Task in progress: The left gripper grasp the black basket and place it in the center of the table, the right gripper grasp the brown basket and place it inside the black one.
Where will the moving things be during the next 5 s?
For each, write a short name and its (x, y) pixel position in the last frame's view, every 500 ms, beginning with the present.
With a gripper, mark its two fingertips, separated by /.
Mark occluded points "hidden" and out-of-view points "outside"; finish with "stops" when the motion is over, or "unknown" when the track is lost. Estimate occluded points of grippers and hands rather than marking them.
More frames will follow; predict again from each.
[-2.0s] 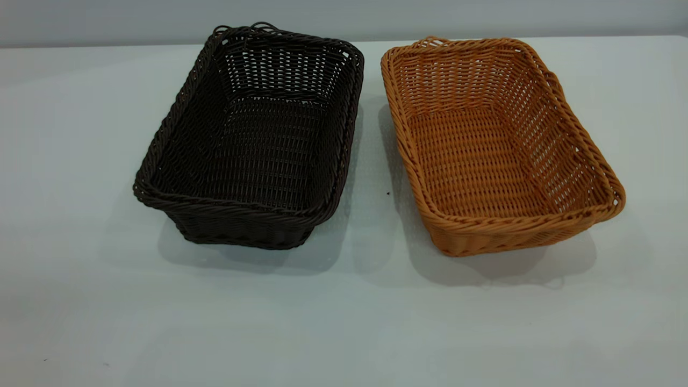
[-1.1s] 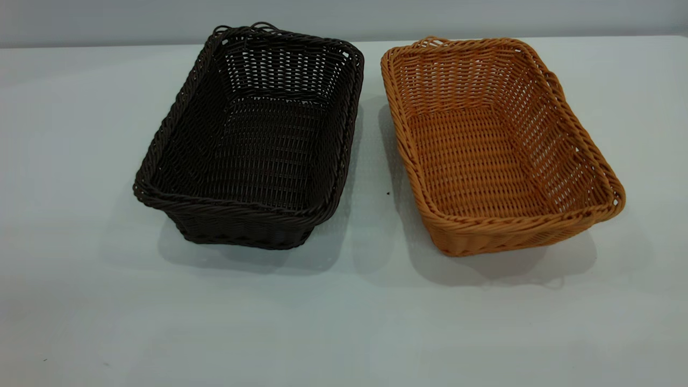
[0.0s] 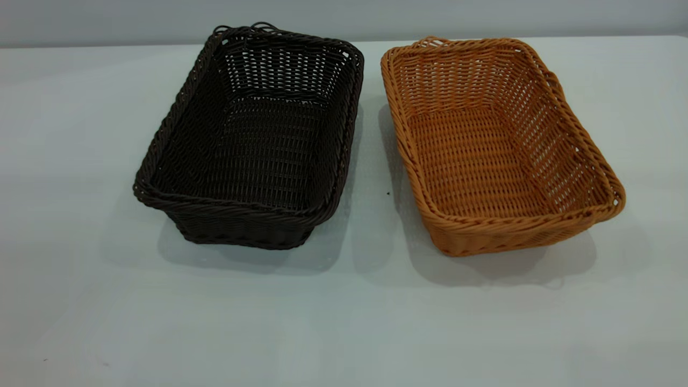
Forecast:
black wicker basket: (255, 138) (255, 138) (255, 138) (255, 138) (255, 138) (255, 138) (255, 138) (258, 143) (233, 158) (261, 170) (296, 185)
brown wicker basket: (495, 146) (495, 146) (495, 146) (495, 146) (495, 146) (495, 146) (495, 146) (497, 141) (505, 91) (476, 41) (489, 0)
robot's left gripper: outside outside outside/(5, 14) outside (28, 56)/(76, 44) (142, 79)/(182, 77) (179, 136)/(217, 136) (203, 148)/(210, 148) (183, 138)/(186, 140) (248, 116)/(248, 121) (299, 123)/(299, 129)
robot's right gripper: outside outside (520, 185)/(559, 251) (445, 202)/(473, 257) (494, 226)/(517, 276) (496, 220)/(518, 269) (496, 219)/(518, 268) (504, 238)/(508, 246) (544, 168)/(547, 175) (573, 82)/(577, 89) (585, 9)/(589, 16)

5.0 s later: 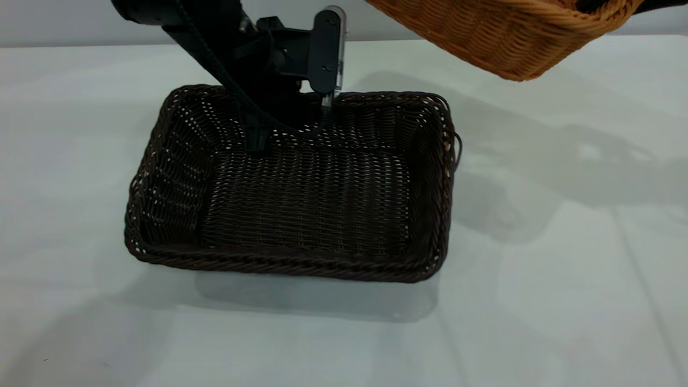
brown wicker basket: (489, 0) (491, 0) (522, 0) (409, 46) (287, 115) (302, 153) (307, 160) stops
robot's left gripper: (299, 123)/(299, 129) (307, 128)/(306, 152) (310, 60)/(307, 92) outside outside outside outside outside outside outside outside
robot's right gripper: (585, 9)/(589, 16) (585, 7)/(589, 14) (621, 1)/(624, 8) (545, 56)/(551, 60) (442, 130)/(449, 133) (436, 167)/(444, 170) (423, 153)/(470, 166) (483, 43)/(530, 45) outside outside outside

